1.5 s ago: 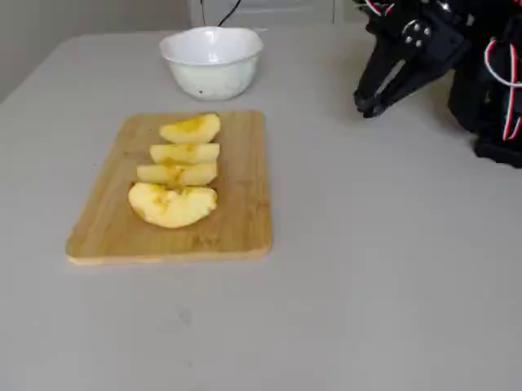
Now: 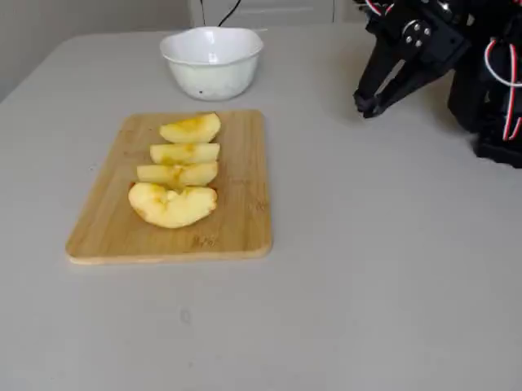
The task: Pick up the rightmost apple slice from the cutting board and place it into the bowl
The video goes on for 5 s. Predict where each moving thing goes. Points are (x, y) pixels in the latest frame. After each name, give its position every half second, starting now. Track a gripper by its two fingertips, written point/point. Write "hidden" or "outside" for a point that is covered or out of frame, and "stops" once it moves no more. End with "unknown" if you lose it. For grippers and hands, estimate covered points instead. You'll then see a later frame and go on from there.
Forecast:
red-skinned apple slice: (192, 129) (192, 129) (192, 129) (192, 129) (192, 129) (192, 129) (192, 129) (193, 129) (211, 126) (220, 123) (223, 122)
black robot gripper: (360, 110)/(366, 116) (349, 110)/(360, 118) (316, 81)/(338, 101) (202, 46)/(281, 71) (155, 93)/(242, 95) (199, 103)/(237, 81) (193, 125)/(218, 100) (178, 142)/(205, 118) (193, 134)/(206, 121) (172, 136)/(203, 115) (162, 107)/(207, 88)

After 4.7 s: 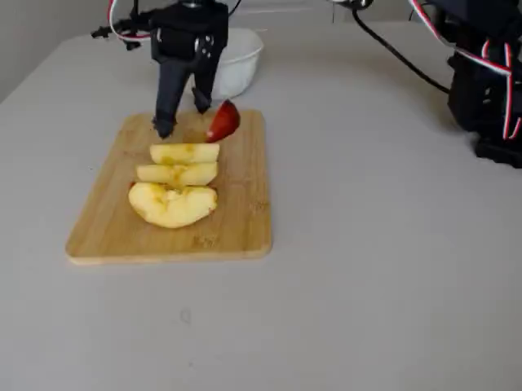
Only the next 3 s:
black robot gripper: (163, 137)/(202, 112) (161, 90)/(211, 79) (168, 69)/(230, 81) (209, 106)/(257, 112) (213, 113)/(251, 117) (216, 119)/(245, 122) (218, 123)/(241, 125)

